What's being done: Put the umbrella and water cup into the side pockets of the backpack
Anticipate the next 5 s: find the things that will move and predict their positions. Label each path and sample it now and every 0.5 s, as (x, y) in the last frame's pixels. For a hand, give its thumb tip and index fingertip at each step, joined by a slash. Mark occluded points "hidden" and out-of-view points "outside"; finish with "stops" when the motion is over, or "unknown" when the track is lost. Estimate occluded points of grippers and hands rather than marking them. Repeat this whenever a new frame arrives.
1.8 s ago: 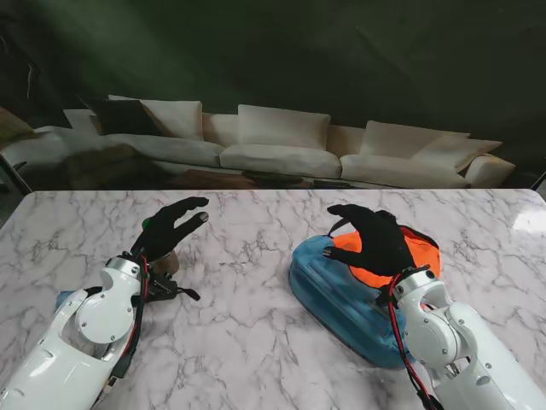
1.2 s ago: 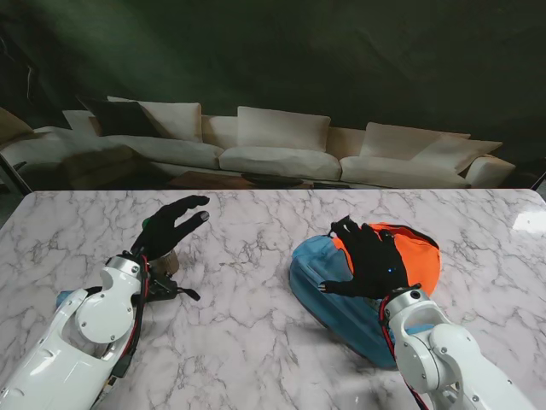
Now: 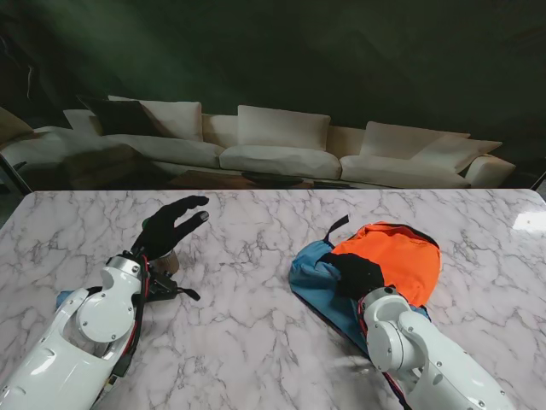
orange and blue backpack: (366, 289) (342, 288) (290, 296) (274, 311) (275, 312) (277, 312) stops
right hand: (333, 289)/(320, 260) (318, 292)/(303, 269) (276, 307)/(256, 290) (249, 345)/(231, 325) (246, 340)/(227, 296) (263, 288)/(249, 244) (287, 247)/(281, 209) (295, 253)/(296, 214) (290, 256)/(298, 220) (288, 256)/(291, 221) (289, 253)/(285, 226)

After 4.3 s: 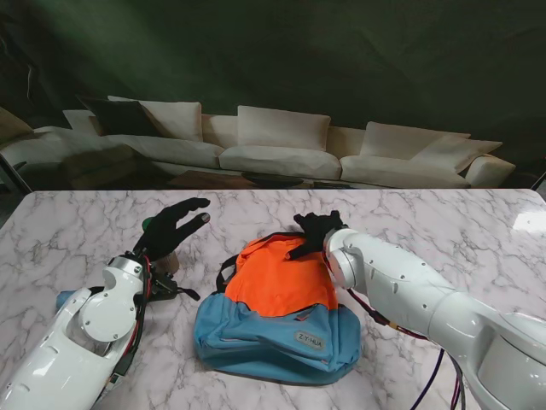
orange and blue backpack: (277, 313) (277, 308) (278, 308) (283, 292) (289, 271) (291, 265) (291, 268) stops
left hand: (208, 217)/(210, 202) (208, 217)/(211, 202) (209, 218)/(211, 203) (209, 218)/(211, 203) (209, 218)/(212, 203) (214, 223)/(213, 190) (239, 225)/(234, 170) (267, 221)/(263, 169) (279, 217)/(275, 176) (282, 213)/(284, 181) (279, 216)/(287, 184)
right hand: (288, 256)/(294, 218) (288, 256)/(285, 226) (291, 248)/(285, 224) (296, 224)/(290, 202) (301, 206)/(295, 183) (303, 200)/(298, 177) (303, 203)/(297, 179) (299, 202)/(294, 179) (290, 208)/(285, 177) (289, 222)/(289, 169) (302, 229)/(302, 173)

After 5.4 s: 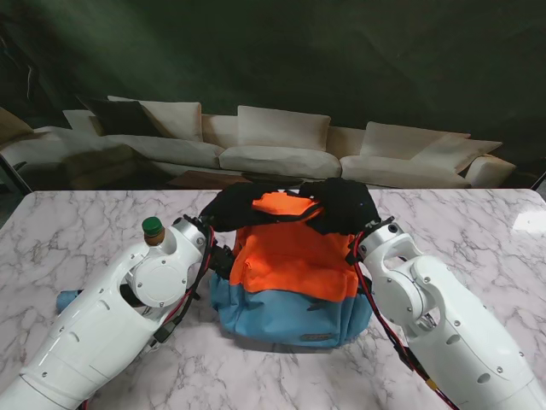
left hand: (277, 219)/(286, 187) (265, 229)/(274, 194) (252, 240)/(262, 201) (222, 265)/(232, 238) (229, 281)/(234, 260) (236, 283)/(236, 264) (227, 282)/(232, 266) (234, 275)/(236, 257) (202, 262)/(201, 230) (154, 246)/(150, 198) (131, 248)/(126, 195)
right hand: (306, 222)/(300, 190) (308, 224)/(300, 192) (310, 226)/(300, 195) (309, 225)/(298, 195) (305, 225)/(295, 195) (303, 225)/(293, 195) (300, 226)/(289, 196) (299, 226)/(289, 196) (297, 225)/(287, 195) (294, 224)/(285, 195) (292, 223)/(283, 194)

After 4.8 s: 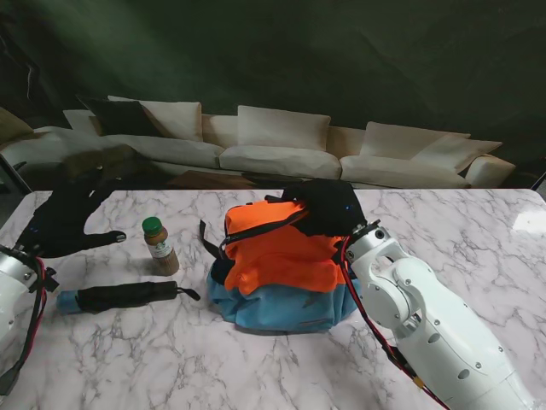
brown drink bottle with green cap: (160, 246) (160, 246) (160, 246) (160, 246) (160, 246) (170, 241) (165, 221) (174, 227) (183, 233) (192, 235) (201, 236)
left hand: (125, 237)/(119, 179) (142, 269)/(138, 223) (148, 283)/(143, 239) (160, 281)/(148, 245) (175, 270)/(157, 243) (182, 260)/(170, 242) (181, 243)/(166, 223) (188, 251)/(175, 229) (196, 259)/(184, 236) (205, 263)/(193, 238) (214, 264)/(202, 238)

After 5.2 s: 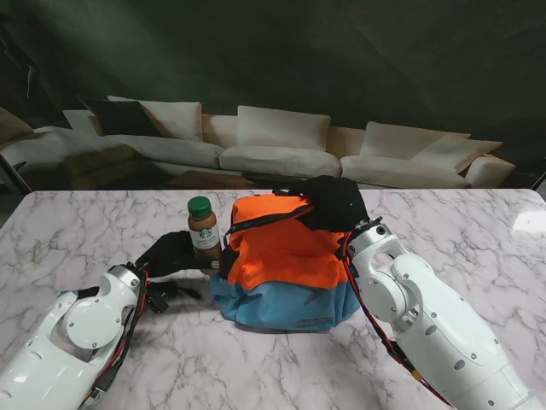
brown drink bottle with green cap: (205, 236) (215, 239) (219, 243) (221, 247) (224, 250) (223, 248) (222, 245) (221, 242) (218, 237) (220, 247) (222, 242)
left hand: (218, 265)/(206, 238) (227, 268)/(215, 241) (230, 272)/(219, 243) (232, 275)/(221, 244) (235, 278)/(224, 246) (234, 273)/(222, 242) (233, 267)/(221, 238) (233, 261)/(219, 233) (231, 260)/(218, 231) (230, 263)/(217, 231) (229, 255)/(220, 223)
right hand: (299, 218)/(290, 190) (299, 218)/(291, 190) (297, 219)/(289, 191) (295, 222)/(285, 193) (292, 224)/(282, 196) stops

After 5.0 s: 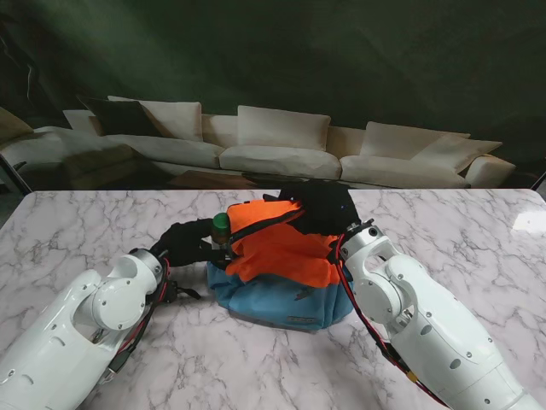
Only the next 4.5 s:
brown drink bottle with green cap: (222, 242) (223, 248) (222, 249) (222, 249) (222, 248) (222, 242) (222, 235) (225, 231) (229, 230) hidden
left hand: (229, 255)/(220, 223) (226, 261)/(218, 225) (219, 251)/(213, 200) (233, 249)/(236, 186) (260, 245)/(266, 181) (258, 229)/(273, 184) (255, 214)/(281, 188) (255, 204)/(288, 191) (261, 204)/(292, 195) (268, 203)/(296, 194)
right hand: (288, 222)/(280, 194) (288, 223)/(279, 195) (288, 222)/(279, 194) (288, 221)/(279, 193) (284, 223)/(276, 195) (299, 228)/(290, 192) (314, 233)/(306, 188) (327, 243)/(320, 197) (316, 268)/(305, 232) (297, 283)/(281, 249)

